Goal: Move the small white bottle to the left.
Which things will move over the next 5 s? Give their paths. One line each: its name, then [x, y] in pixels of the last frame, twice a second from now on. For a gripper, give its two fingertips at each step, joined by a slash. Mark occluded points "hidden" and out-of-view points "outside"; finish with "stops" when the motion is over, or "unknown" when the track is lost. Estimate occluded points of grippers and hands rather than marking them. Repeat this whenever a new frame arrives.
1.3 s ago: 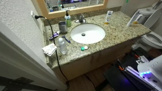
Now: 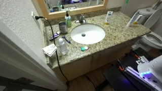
small white tube with yellow cap: [138, 19] [138, 19] [138, 19] [138, 19] [138, 19] [138, 19] [138, 19] [138, 19] [138, 19] [138, 19] [142, 13]
gripper: outside outside/[159, 0] outside/[155, 2] [157, 10]/[149, 6] [151, 12]/[144, 8] [145, 16]/[140, 12] [144, 17]/[139, 13] [142, 20]/[137, 16] [141, 19]/[138, 17] [140, 18]/[139, 18] [143, 15]/[141, 13]

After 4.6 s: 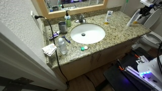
small white tube with yellow cap: [138, 19] [143, 11] [149, 0] hidden hidden [129, 2] [128, 5] [118, 14] [116, 16] [114, 18] [113, 19]
gripper: [140, 18]/[139, 17] [145, 11]/[144, 10] outside outside outside outside [131, 2]/[129, 1] [119, 13]/[118, 13] [118, 16]/[116, 15] [115, 19]/[114, 18] [116, 19]/[113, 17]

